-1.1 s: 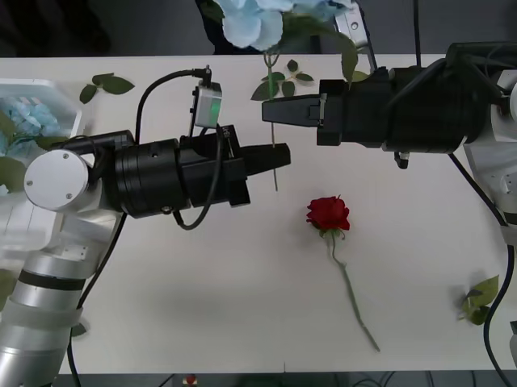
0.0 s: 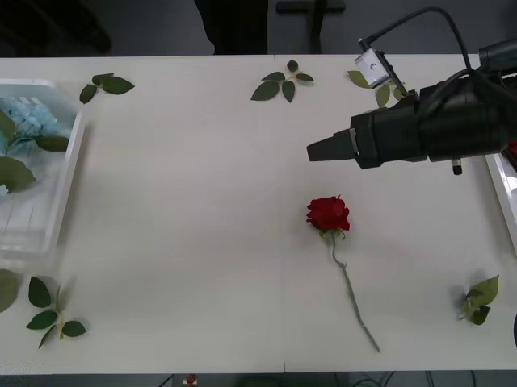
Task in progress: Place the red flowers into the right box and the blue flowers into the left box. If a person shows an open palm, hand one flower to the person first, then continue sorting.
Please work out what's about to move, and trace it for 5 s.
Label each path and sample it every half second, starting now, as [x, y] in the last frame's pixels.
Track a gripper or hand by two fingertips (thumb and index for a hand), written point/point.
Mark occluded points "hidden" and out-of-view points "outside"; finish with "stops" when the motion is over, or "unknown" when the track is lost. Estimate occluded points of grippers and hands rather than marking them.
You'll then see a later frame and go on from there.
red rose with stem: [337, 252] [337, 252] [337, 252] [337, 252] [337, 252] [337, 252] [335, 252] [334, 253] [337, 178] [340, 102] [342, 37]
human hand: outside outside outside outside outside [320, 98]/[294, 131] [321, 104]/[294, 136] [322, 112]/[295, 142] [310, 114]/[307, 143] [298, 116]/[319, 145] [292, 116]/[319, 145]
robot's left gripper: outside outside outside outside outside [145, 192]/[135, 164] [165, 198]/[160, 162] [165, 197]/[159, 163] [165, 197]/[159, 162] [162, 195]/[156, 160] [159, 191]/[153, 157]
robot's right gripper: [308, 149]/[330, 138] [357, 201]/[396, 189] [355, 244]/[398, 230] [342, 260]/[384, 246] [333, 268]/[374, 253] [322, 271]/[361, 254] [321, 270]/[359, 254] [335, 264]/[339, 262] [348, 242]/[348, 242] [345, 124]/[346, 124] [337, 23]/[338, 23]

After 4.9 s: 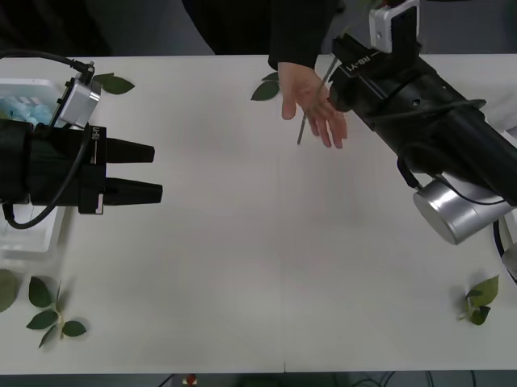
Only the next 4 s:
red rose with stem: [343, 42] [338, 18] [344, 19] [330, 16] hidden hidden hidden hidden hidden
human hand: [288, 118]/[328, 146] [308, 107]/[284, 139] [309, 110]/[277, 131] [297, 95]/[268, 110] outside outside outside outside outside
robot's left gripper: [159, 191]/[153, 157] [159, 191]/[153, 157] [159, 191]/[153, 157] [159, 191]/[153, 157] [159, 191]/[153, 157] [143, 181]/[135, 138] [156, 154]/[144, 109] [158, 173]/[151, 128] [158, 177]/[151, 132]
robot's right gripper: [338, 36]/[339, 36] [336, 14]/[337, 13] [323, 21]/[350, 5] [306, 31]/outside [372, 52]/[431, 15] [416, 76]/[476, 34] [436, 111]/[482, 58] [467, 141]/[494, 84] outside

